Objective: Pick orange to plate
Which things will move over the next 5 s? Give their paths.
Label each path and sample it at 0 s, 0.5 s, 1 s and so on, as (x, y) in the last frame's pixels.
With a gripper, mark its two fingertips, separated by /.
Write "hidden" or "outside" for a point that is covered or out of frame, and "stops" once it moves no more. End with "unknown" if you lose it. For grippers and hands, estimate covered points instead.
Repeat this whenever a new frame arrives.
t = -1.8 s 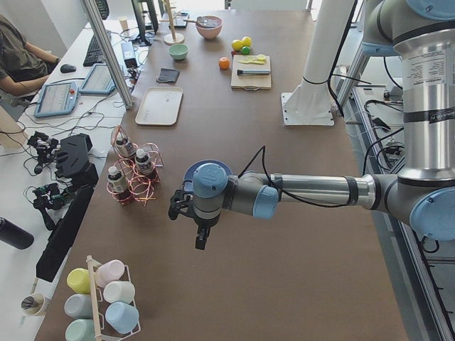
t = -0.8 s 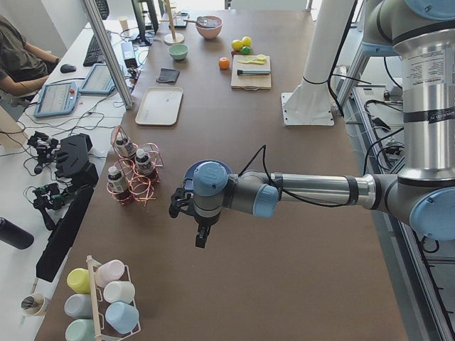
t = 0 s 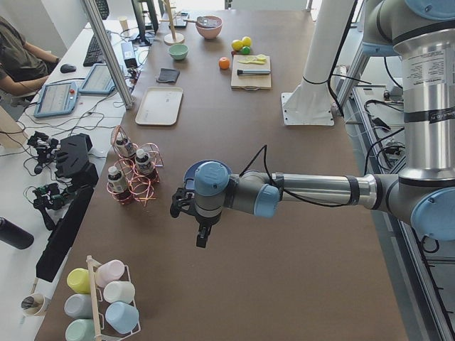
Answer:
blue plate: (208, 180) (208, 180) (208, 180) (208, 180) (208, 180) (208, 180) (208, 180) (210, 178) (213, 175) (211, 142) (222, 113)
left gripper: (200, 247)/(202, 242) (200, 247)/(202, 242) (199, 244)/(201, 240) (198, 241)/(200, 236) (197, 238)/(198, 233) (198, 226)/(199, 222) (199, 213)/(200, 209) (200, 208)/(202, 204) (202, 202)/(203, 200) (206, 163)/(207, 161) (222, 131)/(222, 128)
right gripper: outside outside outside outside (230, 9)/(230, 7) (229, 10)/(229, 9) (229, 13)/(229, 11) (229, 13)/(229, 11) (230, 13)/(230, 11) (228, 20)/(228, 18) (226, 38)/(226, 36)

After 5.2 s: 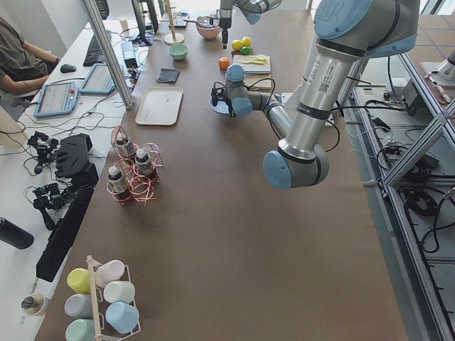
left gripper: (232, 117)/(232, 115) (231, 119)/(231, 117) (229, 120)/(229, 118) (229, 121)/(229, 119) (228, 122)/(229, 119) (223, 126)/(224, 123) (214, 132)/(214, 130) (213, 135)/(214, 132) (212, 137)/(213, 134) (205, 141)/(206, 138) (198, 144)/(199, 141)
right gripper: (225, 49)/(225, 46) (225, 55)/(225, 52) (225, 62)/(225, 58) (225, 65)/(225, 61) (224, 66)/(224, 62) (227, 77)/(227, 73) (233, 94)/(233, 91) (233, 100)/(233, 96) (232, 104)/(232, 100) (226, 90)/(226, 86) (220, 76)/(220, 73)

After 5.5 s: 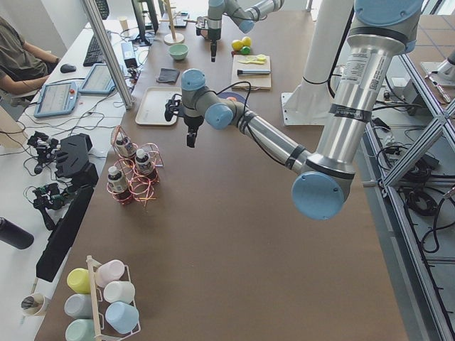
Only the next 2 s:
left gripper: (191, 148)/(191, 144) (189, 189)/(191, 186) (188, 228)/(190, 224) (194, 238)/(196, 234) (198, 244)/(200, 240)
right gripper: (213, 62)/(213, 59) (218, 34)/(218, 32) (223, 9)/(223, 7) outside outside

